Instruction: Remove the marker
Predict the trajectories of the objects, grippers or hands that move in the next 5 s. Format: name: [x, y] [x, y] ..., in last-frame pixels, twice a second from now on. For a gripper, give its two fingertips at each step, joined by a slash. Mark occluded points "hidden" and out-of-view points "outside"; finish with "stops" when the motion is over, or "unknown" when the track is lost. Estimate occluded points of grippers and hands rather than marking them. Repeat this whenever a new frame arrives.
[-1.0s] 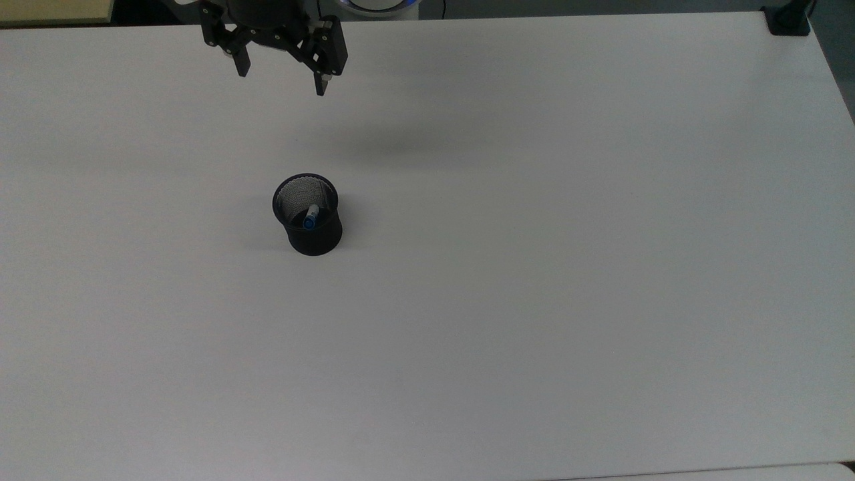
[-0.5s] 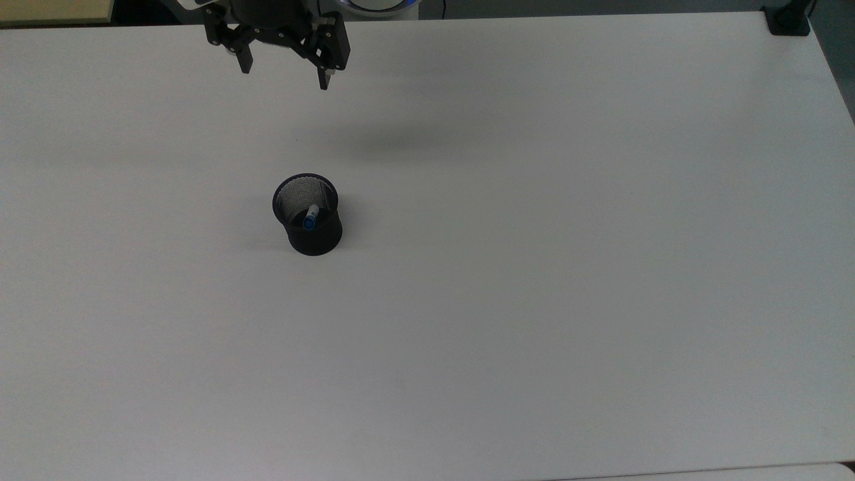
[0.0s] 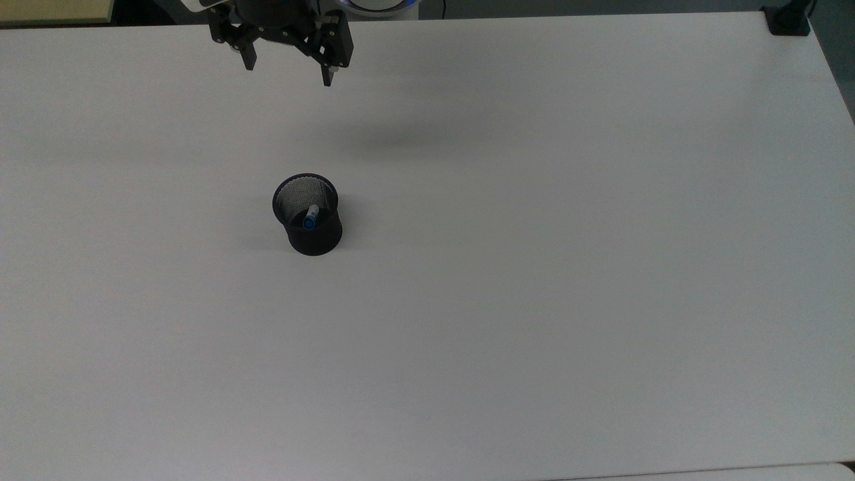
blue and white marker: [311, 216] [311, 216] [311, 216] [311, 216] [311, 216] [309, 216] [312, 218] [295, 206] [297, 160] [358, 136] hidden
gripper: [255, 67]/[325, 80] [255, 73]/[324, 85] [223, 138]/[292, 150] [242, 199]/[308, 208] [277, 212]/[331, 220] [298, 219]/[314, 221] [303, 221]/[315, 223] [279, 209]/[292, 211] [279, 151]/[293, 153] [368, 139]/[381, 139] [410, 159]/[422, 159]

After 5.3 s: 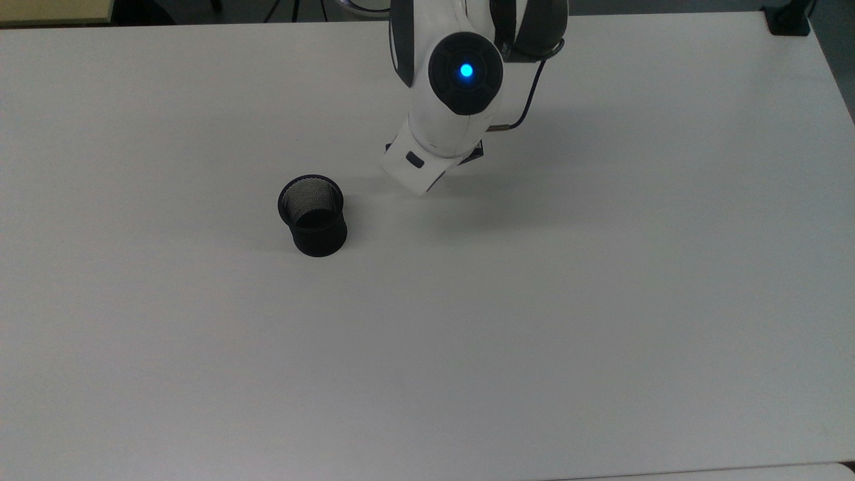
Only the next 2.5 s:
gripper: [424, 166]/[435, 165] [426, 170]/[440, 169] [419, 174]/[444, 172] [374, 154]/[438, 154] [329, 107]/[398, 110] [257, 54]/[329, 63]

